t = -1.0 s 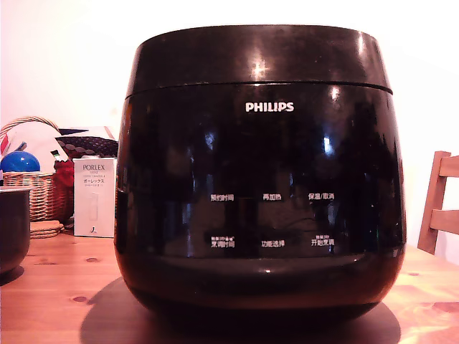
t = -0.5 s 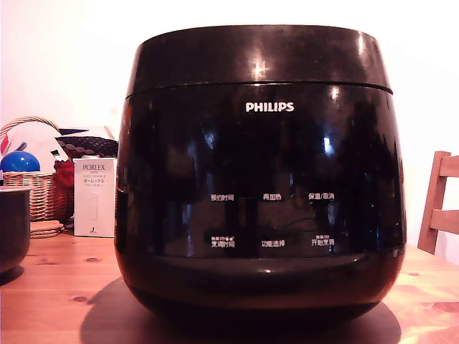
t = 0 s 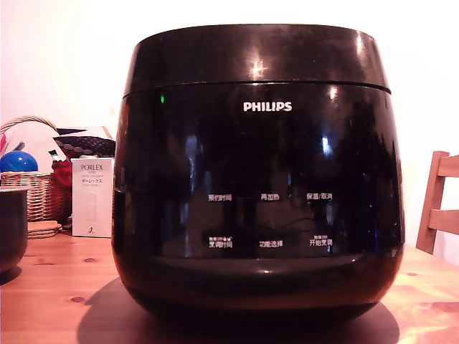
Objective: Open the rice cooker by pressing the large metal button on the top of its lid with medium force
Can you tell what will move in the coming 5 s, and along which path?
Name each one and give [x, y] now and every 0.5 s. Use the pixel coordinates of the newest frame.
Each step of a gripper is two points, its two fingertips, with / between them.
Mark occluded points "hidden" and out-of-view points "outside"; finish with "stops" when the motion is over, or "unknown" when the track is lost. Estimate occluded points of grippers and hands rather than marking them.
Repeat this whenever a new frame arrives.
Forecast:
black robot gripper: outside outside outside [252, 1]/[242, 3] [253, 20]/[242, 21] [266, 25]/[255, 27] [273, 23]/[262, 26] [274, 20]/[263, 23] [273, 19]/[263, 22] [265, 24]/[255, 26] [254, 27]/[244, 29]

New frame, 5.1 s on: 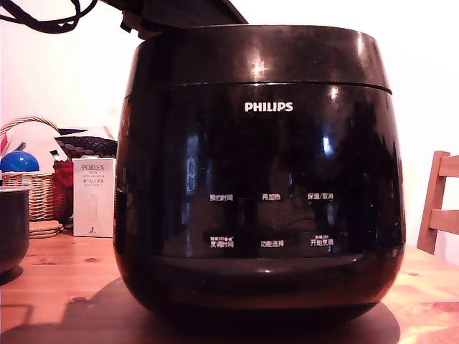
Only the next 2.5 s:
black rice cooker lid: [259, 57] [259, 57] [259, 57] [258, 48] [256, 38] [247, 36]

